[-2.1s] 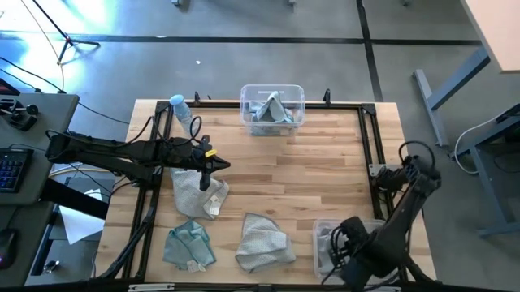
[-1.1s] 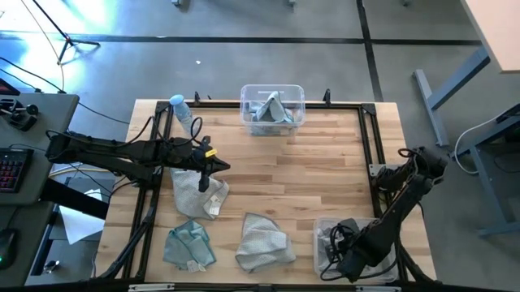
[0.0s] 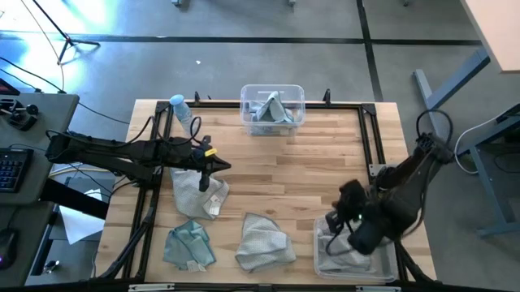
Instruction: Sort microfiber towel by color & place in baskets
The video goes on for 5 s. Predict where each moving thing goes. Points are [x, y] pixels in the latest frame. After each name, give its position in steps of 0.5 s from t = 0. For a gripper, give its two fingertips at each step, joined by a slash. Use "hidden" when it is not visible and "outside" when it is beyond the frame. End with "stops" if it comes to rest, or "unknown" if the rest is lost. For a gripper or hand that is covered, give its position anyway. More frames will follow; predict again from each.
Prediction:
gray waffle towel with white tag: [198, 191] [198, 191] [198, 191] [198, 191] [198, 191] [198, 191] [198, 192] [209, 176] [228, 163] [267, 171] [280, 168]
robot's left gripper: [231, 167]/[231, 167] [234, 152]/[234, 152] [231, 138]/[234, 141] [238, 143]/[243, 147] [215, 165]/[220, 167] [201, 179]/[206, 182] [198, 189]/[199, 189] [203, 166]/[203, 166] [225, 145]/[225, 145] [269, 152]/[269, 152] [286, 143]/[286, 143]
robot's right gripper: [332, 204]/[333, 203] [322, 174]/[322, 174] [309, 165]/[309, 165] [310, 162]/[310, 162] [313, 164]/[313, 164] [313, 165]/[313, 165] [313, 166]/[313, 166] [313, 164]/[313, 164] [306, 155]/[306, 152] [291, 160]/[291, 147] [274, 164]/[275, 150]

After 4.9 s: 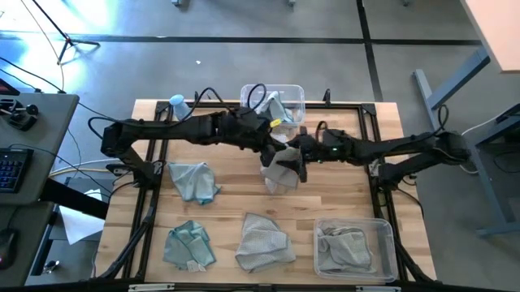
gray waffle towel with white tag: [281, 169] [277, 164] [284, 165] [304, 165] [327, 190] [337, 221] [346, 246] stops
robot's left gripper: [285, 146]/[285, 146] [283, 137]/[283, 137] [275, 141]/[277, 146] [253, 148]/[255, 154] [228, 154]/[229, 160] [227, 155]/[227, 161] [229, 154]/[229, 160] stops
robot's right gripper: [276, 162]/[277, 147] [272, 157]/[273, 156] [279, 158]/[279, 158] [303, 159]/[303, 159] [325, 184]/[325, 184] [334, 232]/[334, 232] [352, 252]/[352, 252] [344, 253]/[345, 253] [347, 250]/[352, 243] [355, 249]/[361, 241] [348, 251]/[348, 250]

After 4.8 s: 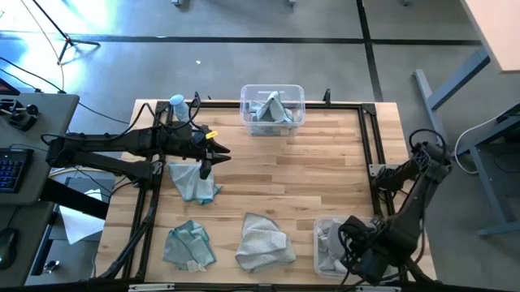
robot's left gripper: [230, 152]/[231, 157] [230, 152]/[231, 158] [230, 151]/[231, 157] [232, 146]/[233, 151] [232, 142]/[233, 148] [230, 135]/[233, 139] [203, 164]/[206, 165] [200, 172]/[203, 173] [199, 173]/[206, 177] [191, 169]/[199, 173] [195, 179]/[202, 181]
robot's right gripper: [354, 246]/[354, 246] [351, 249]/[351, 249] [348, 258]/[348, 258] [343, 223]/[344, 222] [321, 182]/[321, 182] [303, 171]/[303, 171] [303, 167]/[303, 167] [303, 169]/[303, 169] stops

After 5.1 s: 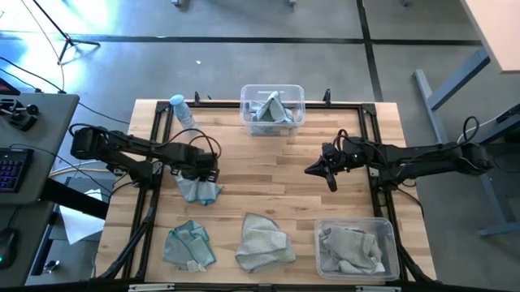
teal microfiber towel: [197, 184] [228, 166] [250, 135] [272, 104] [283, 91] [277, 102] [273, 109] [271, 110] [270, 109] stops
robot's left gripper: [198, 179]/[203, 180] [228, 154]/[228, 154] [238, 81]/[238, 81] [268, 69]/[268, 69] [269, 74]/[269, 74] [272, 94]/[272, 94] [276, 110]/[276, 110] [274, 109]/[276, 110] [266, 102]/[272, 105] [253, 113]/[257, 117] [247, 152]/[247, 152]
robot's right gripper: [304, 172]/[304, 172] [304, 163]/[304, 163] [305, 151]/[305, 151] [306, 149]/[306, 149] stops

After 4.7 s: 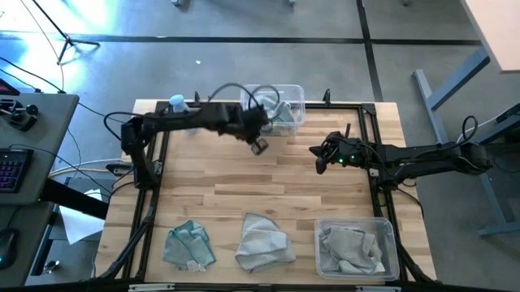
light gray waffle towel: [263, 245] [263, 245] [263, 245] [263, 245] [263, 245] [263, 245] [263, 245] [263, 245] [264, 245] [265, 229] [265, 209]
robot's left gripper: [255, 133]/[256, 134] [238, 159]/[238, 159] [227, 174]/[227, 174] [226, 178]/[226, 178] [226, 178]/[226, 178] [212, 195]/[212, 195] [205, 210]/[205, 210] stops
robot's right gripper: [309, 149]/[309, 149] [309, 149]/[309, 149] [309, 149]/[309, 149] [309, 150]/[309, 150] [304, 156]/[304, 156] [280, 186]/[280, 186] [269, 221]/[269, 221] [268, 238]/[268, 233] [263, 245]/[265, 231] [268, 245]/[268, 244] [267, 210]/[267, 209]

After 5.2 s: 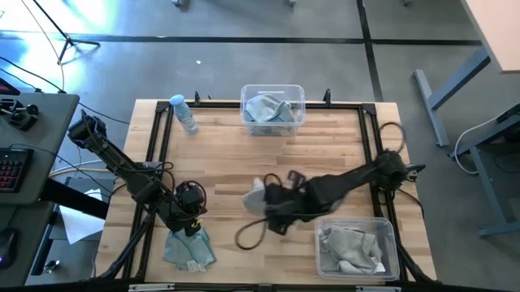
light gray waffle towel: [266, 201] [313, 200] [339, 247] [349, 256] [356, 232] [346, 243] stops
robot's left gripper: [206, 212]/[206, 212] [208, 209]/[208, 209] [210, 206]/[210, 206] [214, 205]/[214, 205] [215, 207]/[215, 207] [215, 206]/[215, 206] [217, 201]/[217, 201] stops
robot's right gripper: [275, 201]/[275, 201] [316, 197]/[317, 197] [350, 245]/[350, 245] [368, 265]/[368, 265] [369, 226]/[369, 226] [358, 245]/[358, 245] [353, 251]/[353, 251] [343, 256]/[343, 256] [340, 254]/[344, 252] [348, 249]/[357, 244] [346, 239]/[349, 237]

